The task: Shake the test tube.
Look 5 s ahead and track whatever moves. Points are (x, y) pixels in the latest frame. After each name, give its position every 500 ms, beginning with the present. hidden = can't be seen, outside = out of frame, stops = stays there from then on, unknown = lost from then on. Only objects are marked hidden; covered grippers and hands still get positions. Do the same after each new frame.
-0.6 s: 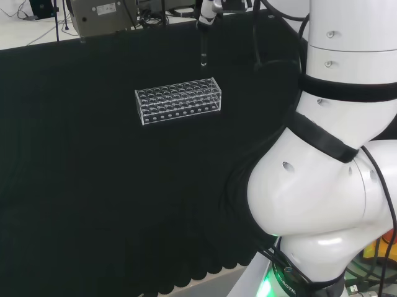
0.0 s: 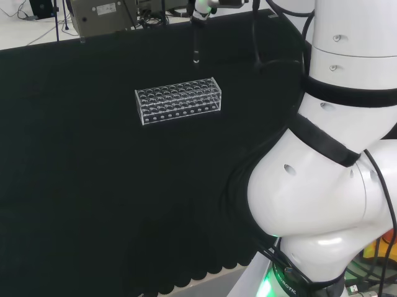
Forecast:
clear glass test tube: (197, 40) (179, 43) (173, 46) (214, 46) (250, 41) (227, 40) (177, 41) (165, 42) (201, 43) (236, 41) (229, 41)
robot's hand: (203, 21) (178, 24) (177, 27) (219, 29) (263, 20) (234, 22) (183, 23) (172, 23) (206, 25) (247, 20) (234, 23)

